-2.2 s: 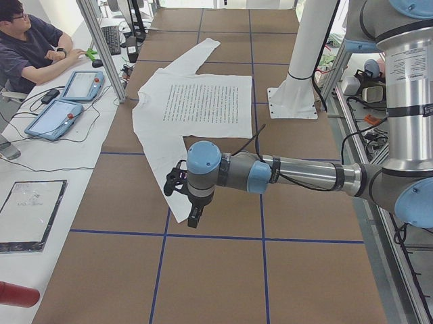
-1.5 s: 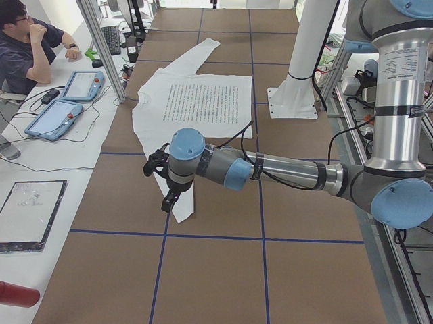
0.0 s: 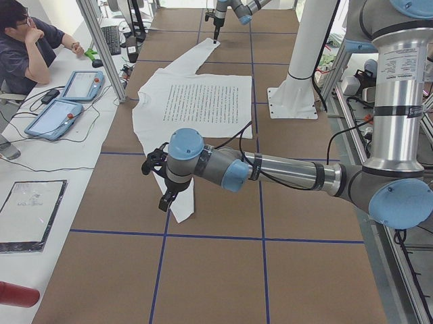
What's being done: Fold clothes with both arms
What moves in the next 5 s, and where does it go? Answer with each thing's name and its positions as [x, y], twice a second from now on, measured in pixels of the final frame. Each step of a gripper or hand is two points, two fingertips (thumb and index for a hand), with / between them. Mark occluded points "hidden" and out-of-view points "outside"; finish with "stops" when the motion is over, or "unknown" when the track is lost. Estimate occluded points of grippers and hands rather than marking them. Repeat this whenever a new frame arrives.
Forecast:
hand on the left: [31, 26]/[29, 20] [32, 28]/[31, 20] [33, 29]/[32, 20] [34, 29]/[33, 21] [35, 29]/[35, 22] [36, 29]/[35, 22] [36, 29]/[36, 22] [37, 28]/[36, 23] [37, 29]/[39, 25] [37, 29]/[41, 28] [37, 29]/[42, 29]
robot's right gripper: [215, 44]/[216, 39] [216, 44]/[218, 40] [217, 44]/[218, 41] [217, 44]/[218, 42] [217, 43]/[217, 43] [210, 34]/[210, 34] [194, 28]/[194, 28] [179, 31]/[179, 31] [169, 48]/[169, 47] [169, 74]/[169, 74] [180, 93]/[180, 92]

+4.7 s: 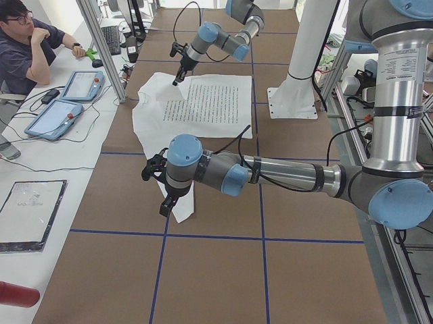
hand on the left: [37, 29]/[42, 29] [37, 29]/[42, 29] [37, 29]/[41, 29] [37, 28]/[41, 28] [37, 28]/[41, 28] [37, 28]/[41, 28] [37, 28]/[41, 28] [35, 28]/[37, 27] [31, 28]/[31, 25] [27, 28]/[24, 22] [28, 28]/[26, 21]
robot's left gripper: [168, 212]/[181, 191] [168, 212]/[181, 191] [166, 207]/[178, 186] [176, 210]/[186, 189] [182, 220]/[189, 199] [188, 221]/[192, 201] [187, 221]/[191, 202] [188, 217]/[192, 199] [190, 217]/[194, 200] [191, 211]/[193, 205] [191, 194]/[191, 193]
robot's right gripper: [174, 85]/[174, 85] [181, 98]/[182, 93] [179, 96]/[181, 86] [178, 74]/[179, 65] [185, 43]/[183, 35] [189, 33]/[187, 26] stops

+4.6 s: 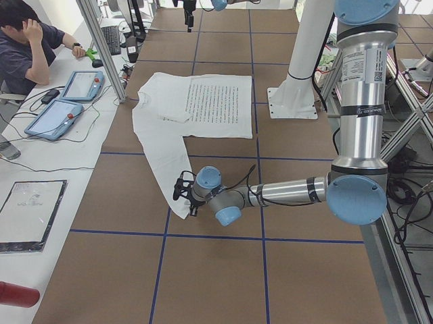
white long-sleeved shirt: [187, 117] [188, 115] [189, 113] [190, 110] [192, 107] stops
hand on the left: [26, 28]/[23, 22] [29, 28]/[26, 21] [31, 27]/[30, 20] [35, 28]/[34, 21] [38, 29]/[39, 23] [35, 30]/[35, 25] [22, 32]/[19, 28] [11, 34]/[6, 31] [10, 37]/[4, 33] [10, 39]/[3, 35] [12, 41]/[5, 37]
hand on the right: [74, 53]/[77, 57] [74, 53]/[77, 57] [74, 53]/[77, 57] [74, 53]/[77, 58] [74, 53]/[77, 58] [73, 54]/[76, 59] [70, 55]/[73, 60] [69, 56]/[73, 60] [76, 54]/[81, 56] [83, 52]/[90, 53] [86, 49]/[94, 52]
robot's left gripper: [192, 209]/[192, 205] [190, 188]/[190, 187] [183, 148]/[183, 147] [178, 98]/[178, 97] [180, 76]/[180, 75] [194, 68]/[193, 68] [201, 74]/[201, 69] [203, 84]/[203, 70] [203, 98]/[205, 84] [200, 106]/[205, 92] [200, 107]/[205, 93]
robot's right gripper: [190, 33]/[187, 25] [190, 32]/[187, 25] [190, 32]/[188, 25] [191, 32]/[188, 25] [191, 32]/[188, 25] [191, 32]/[188, 25] [191, 32]/[188, 25] [192, 39]/[190, 32] [197, 55]/[197, 48] [195, 75]/[196, 66] [193, 87]/[195, 76]

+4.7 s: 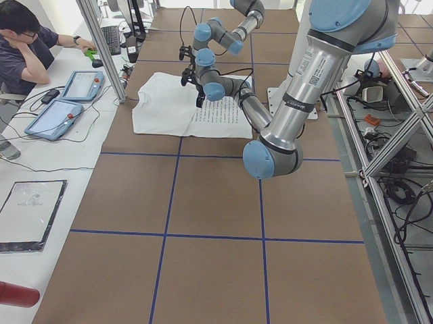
robot's left gripper: [200, 107]/[205, 93] [200, 107]/[205, 93] [200, 107]/[205, 93] [200, 107]/[205, 93] [200, 108]/[205, 94] [209, 115]/[212, 100] [230, 124]/[230, 109] [246, 133]/[244, 119] [246, 136]/[245, 128] [250, 138]/[250, 132] [252, 138]/[251, 133]
robot's right gripper: [193, 82]/[195, 72] [194, 89]/[195, 78] [196, 89]/[196, 77] [197, 77]/[195, 65] [199, 67]/[196, 55] [216, 62]/[215, 52] [236, 67]/[236, 59] [243, 69]/[242, 61] stops

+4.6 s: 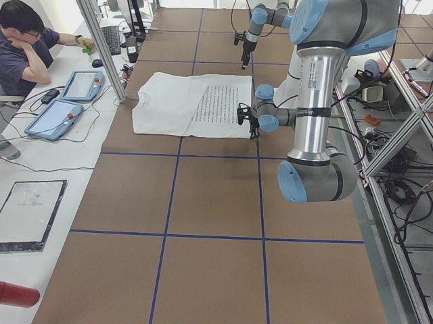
white long-sleeved shirt: [194, 106] [194, 106] [194, 106] [194, 106] [194, 106] [194, 106] [194, 106] [198, 104] [203, 102] [203, 101] [195, 102]
robot's left gripper: [251, 138]/[251, 132] [252, 137]/[251, 134] [251, 134]/[251, 134] [251, 133]/[251, 133] [251, 132]/[251, 131] [251, 131]/[251, 131] [251, 130]/[251, 130] [252, 128]/[252, 127] [262, 109]/[262, 108] [256, 91]/[256, 91] [223, 90]/[223, 90]
robot's right gripper: [243, 69]/[243, 61] [243, 70]/[243, 61] [244, 71]/[244, 63] [245, 75]/[245, 69] [248, 78]/[247, 74] [249, 79]/[248, 75] [249, 78]/[248, 76] [248, 76]/[248, 76] [255, 58]/[255, 58] [252, 44]/[252, 43] [230, 35]/[230, 35]

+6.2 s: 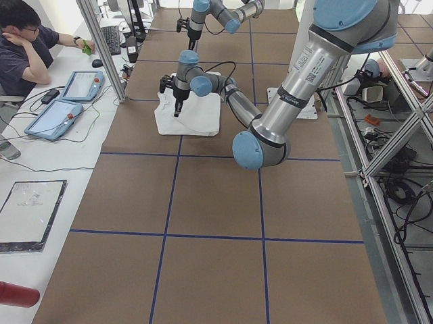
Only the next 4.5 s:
white long-sleeved shirt: [188, 105] [187, 105] [187, 105] [187, 105] [187, 105] [187, 105] [187, 105] [187, 105] [186, 110] [185, 119]
robot's left gripper: [176, 116]/[176, 116] [167, 121]/[167, 121] [164, 127]/[164, 126] [170, 133]/[172, 123] [190, 135]/[193, 122] [203, 136]/[204, 124] [206, 135]/[207, 127] [208, 133]/[209, 130] [207, 137]/[207, 136] [177, 161]/[177, 161]
robot's right gripper: [190, 55]/[190, 55] [179, 62]/[179, 61] [177, 65]/[177, 64] [177, 67]/[178, 60] stops

